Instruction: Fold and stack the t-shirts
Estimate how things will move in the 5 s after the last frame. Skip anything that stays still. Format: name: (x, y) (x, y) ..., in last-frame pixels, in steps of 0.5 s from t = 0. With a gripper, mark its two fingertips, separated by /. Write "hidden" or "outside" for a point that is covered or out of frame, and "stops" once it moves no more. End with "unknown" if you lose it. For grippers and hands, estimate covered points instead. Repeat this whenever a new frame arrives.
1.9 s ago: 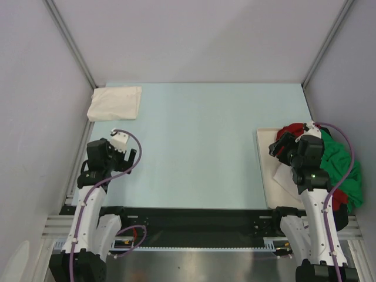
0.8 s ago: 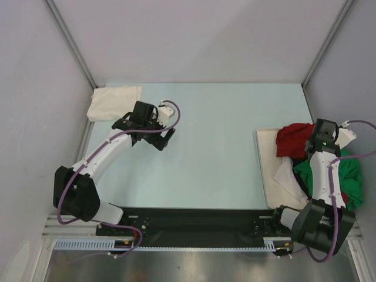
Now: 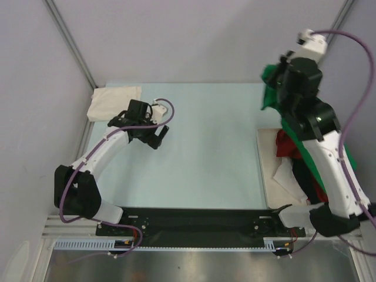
green t-shirt: (305, 134) (213, 130) (198, 141) (199, 145) (199, 145) (197, 125) (195, 125) (202, 138) (207, 145) (209, 146) (211, 147)
robot's left gripper: (144, 133)/(160, 144) (112, 126)/(132, 132) (124, 131)/(142, 139) (145, 114)/(161, 119) (165, 125)/(166, 125) (151, 111)/(151, 111) (113, 91)/(113, 91) (119, 117)/(119, 117) (128, 113)/(141, 117) (144, 148)/(151, 159) (145, 153)/(149, 160)
robot's right gripper: (277, 66)/(277, 66) (207, 97)/(207, 97) (250, 127)/(259, 129) (216, 152)/(228, 154) (212, 156)/(217, 158) (223, 133)/(223, 133) (269, 88)/(269, 88) (261, 113)/(261, 113) (244, 106)/(244, 106) (249, 115)/(249, 115) (251, 113)/(251, 113)

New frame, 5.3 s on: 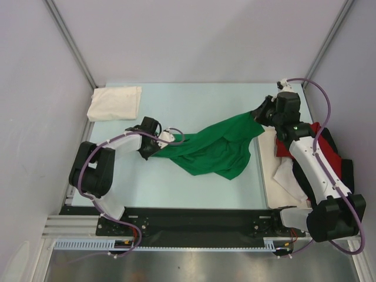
green t-shirt: (212, 147) (209, 142) (203, 135) (199, 69) (202, 84) (197, 138) (196, 136) (195, 133) stops
robot's left gripper: (147, 156)/(147, 156) (116, 112)/(116, 112) (111, 92)/(111, 92) (103, 49)/(103, 49) (117, 105)/(117, 105) (122, 162)/(122, 162) (123, 154)/(123, 154) (129, 136)/(129, 136) stops
robot's right gripper: (252, 113)/(252, 113) (280, 99)/(280, 99) (269, 72)/(269, 72) (268, 19)/(268, 19) (258, 99)/(258, 99) (248, 162)/(248, 162) (245, 155)/(245, 155) (246, 138)/(246, 138) (241, 142)/(247, 144) (240, 163)/(243, 164) (242, 149)/(242, 149)

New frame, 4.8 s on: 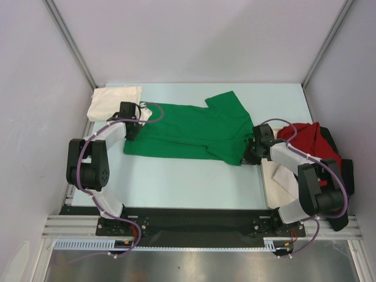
green t-shirt: (194, 131) (194, 130) (194, 130) (194, 130) (194, 130) (194, 132) (194, 141) (191, 157) (191, 162) stops
robot's left gripper: (129, 136)/(130, 136) (130, 132)/(130, 132) (127, 130)/(130, 132) (130, 133)/(136, 139) (133, 149)/(134, 149) (126, 153)/(126, 153) (122, 159)/(122, 159) (118, 182)/(118, 182) (109, 155)/(118, 163) (118, 124)/(128, 127) (126, 131)/(135, 132)
robot's right gripper: (241, 162)/(241, 162) (243, 132)/(243, 132) (243, 122)/(243, 122) (250, 123)/(255, 125) (251, 147)/(256, 149) (247, 157)/(253, 159) (252, 171)/(252, 171) (256, 185)/(256, 185) (256, 164)/(267, 171) (239, 110)/(246, 113) (225, 114)/(232, 115)

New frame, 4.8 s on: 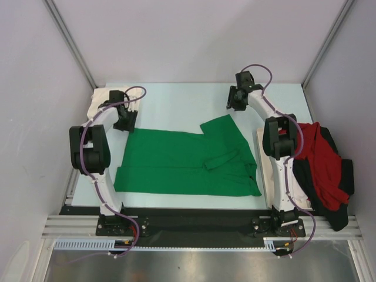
green t-shirt: (191, 162) (191, 162) (190, 163) (188, 167) (188, 171) stops
robot's left gripper: (124, 130)/(133, 131) (129, 131)/(135, 132) (133, 132)/(133, 132) (127, 141)/(127, 141) (122, 149)/(122, 149) (113, 141)/(123, 148) (121, 143)/(129, 148) (124, 154)/(124, 154) (122, 152)/(122, 152) stops
robot's right gripper: (228, 109)/(235, 110) (228, 116)/(229, 117) (231, 120)/(231, 120) (241, 149)/(241, 149) (246, 173)/(246, 173) (237, 163)/(245, 165) (215, 152)/(222, 152) (214, 160)/(214, 160) (211, 175)/(214, 175) (212, 174)/(217, 174) (240, 177)/(245, 179)

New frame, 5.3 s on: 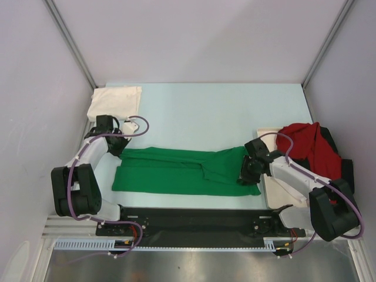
green t-shirt: (187, 172) (187, 172) (187, 172) (187, 172) (187, 172) (188, 163) (184, 154) (187, 156) stops
robot's left gripper: (121, 152)/(121, 152) (121, 153)/(121, 153) (121, 157)/(129, 166) (117, 142)/(127, 149) (128, 150)/(128, 150) (124, 161)/(124, 161) (145, 176)/(145, 176) (143, 179)/(143, 179) (137, 181)/(137, 181) (133, 183)/(134, 183) (143, 185)/(144, 188)
robot's right gripper: (238, 181)/(242, 183) (244, 180)/(244, 180) (247, 184)/(249, 185) (245, 155)/(252, 158) (245, 154)/(245, 154) (228, 124)/(228, 124) (202, 107)/(202, 107) (206, 99)/(217, 101) (237, 117)/(248, 120) (240, 131)/(246, 134) (235, 117)/(235, 117)

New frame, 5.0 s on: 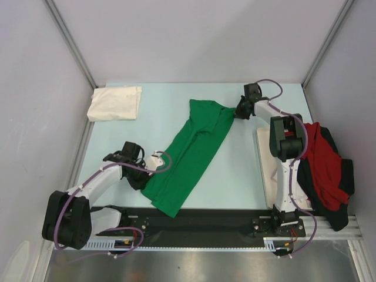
green t-shirt: (189, 155) (193, 148) stops
robot's left gripper: (143, 185)/(144, 188) (157, 183)/(160, 192) (149, 165)/(155, 173) (155, 147)/(163, 154) (154, 147)/(162, 154) (154, 147)/(161, 154) (153, 147)/(161, 154) (153, 148)/(161, 155) (152, 148)/(160, 155) (154, 153)/(161, 160) (160, 169)/(165, 176)
robot's right gripper: (235, 117)/(235, 117) (224, 101)/(226, 102) (232, 86)/(235, 89) (206, 94)/(209, 96) (207, 96)/(211, 99) (207, 96)/(210, 98) (207, 98)/(207, 98) (213, 95)/(213, 95) (222, 100)/(222, 100) (221, 97)/(226, 101) (219, 128)/(225, 131)

